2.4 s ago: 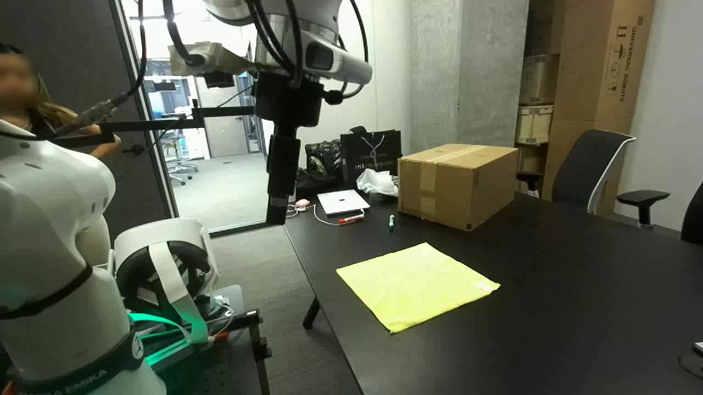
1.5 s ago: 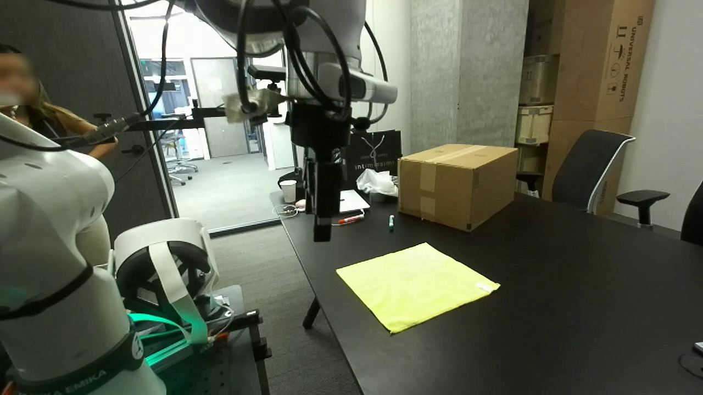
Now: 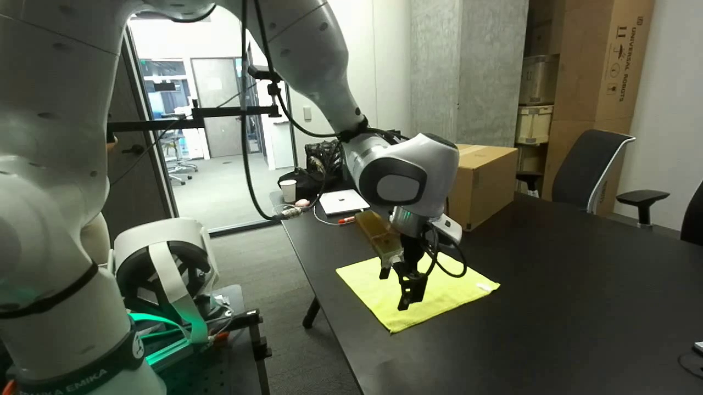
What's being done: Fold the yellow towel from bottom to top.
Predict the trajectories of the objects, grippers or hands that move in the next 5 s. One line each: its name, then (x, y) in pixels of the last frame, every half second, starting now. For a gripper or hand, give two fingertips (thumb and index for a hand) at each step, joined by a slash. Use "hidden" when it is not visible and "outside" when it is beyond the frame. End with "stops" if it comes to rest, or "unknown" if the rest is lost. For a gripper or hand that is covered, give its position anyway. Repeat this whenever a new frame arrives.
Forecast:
gripper: (402, 309)/(384, 281) (406, 316)/(387, 291) (395, 316)/(379, 291) (384, 315)/(368, 291) (385, 327)/(369, 303) (395, 330)/(377, 306) (405, 333)/(384, 310) (414, 332)/(391, 310) (415, 332)/(393, 310) (410, 330)/(394, 315) (389, 324)/(387, 322)

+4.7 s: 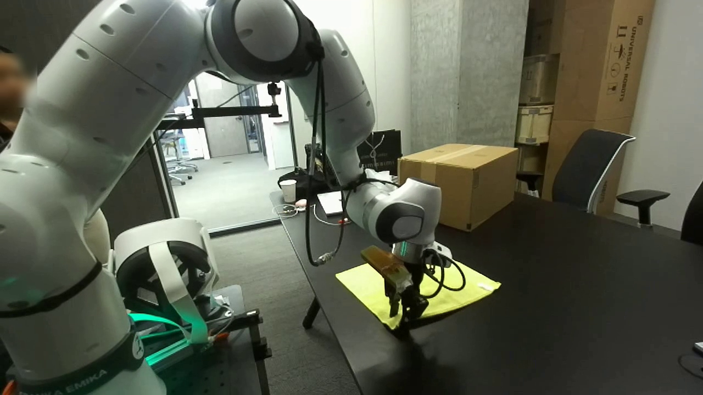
yellow towel: (415, 285) (414, 286) (416, 286) (421, 283) (425, 280) (427, 279) (432, 278) (434, 277) stops
human hand: outside outside outside outside (142, 157)/(145, 164) (153, 168)/(158, 173) outside outside outside outside outside
gripper: (405, 327)/(394, 317) (385, 324)/(384, 323) (392, 319)/(391, 318) (403, 295)/(402, 294) (411, 269)/(410, 268) (421, 269)/(420, 268) (436, 259)/(435, 258) (442, 260)/(442, 259) (457, 256)/(454, 252) (467, 258)/(457, 245) (455, 262)/(435, 246)

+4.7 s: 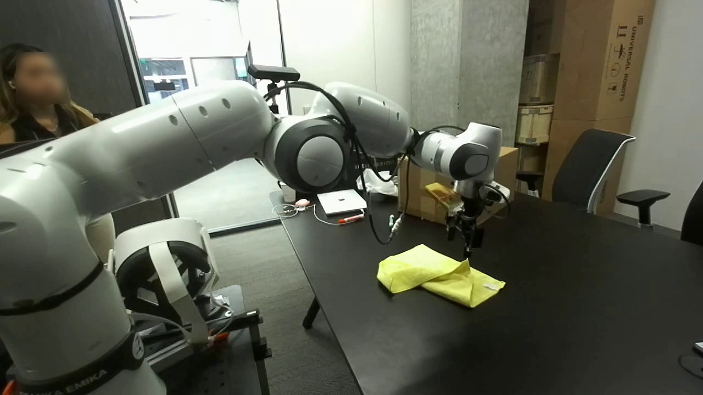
gripper: (467, 258)/(452, 242) (451, 264)/(427, 248) (444, 273)/(413, 261) (430, 285)/(397, 277) (398, 287)/(366, 279) (385, 274)/(353, 266) (378, 269)/(348, 262) (377, 265)/(348, 259) (382, 273)/(353, 266) (385, 278)/(357, 270) (397, 275)/(368, 270)

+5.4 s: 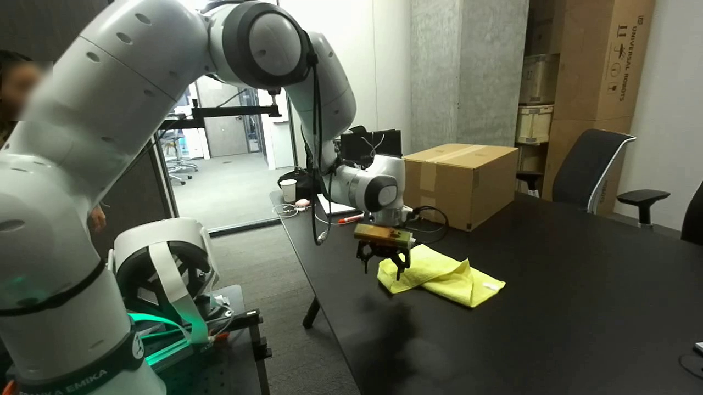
human hand: (105, 223)/(99, 232) (104, 224)/(99, 233) (107, 224)/(101, 233) (108, 224)/(103, 233) (113, 224)/(107, 234) (121, 219)/(116, 229) (126, 218)/(120, 228) (123, 220)/(116, 230) (119, 221)/(113, 231) stops
gripper: (398, 278)/(368, 273) (392, 285)/(368, 279) (385, 284)/(378, 283) (381, 277)/(379, 277) (388, 261)/(387, 261) (400, 238)/(399, 238) (409, 226)/(408, 226) (411, 224)/(410, 224) (430, 225)/(422, 226) (465, 231)/(442, 233) (505, 255)/(472, 254)

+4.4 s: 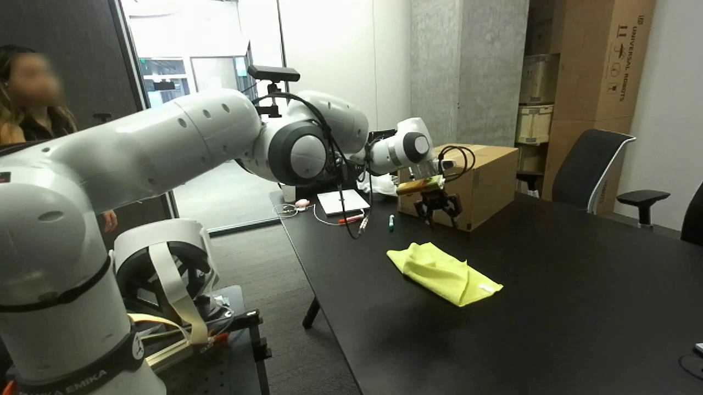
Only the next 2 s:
gripper: (457, 227)/(437, 230) (500, 253)/(468, 252) (507, 256)/(472, 250) (491, 251)/(457, 238) (478, 252)/(442, 236)

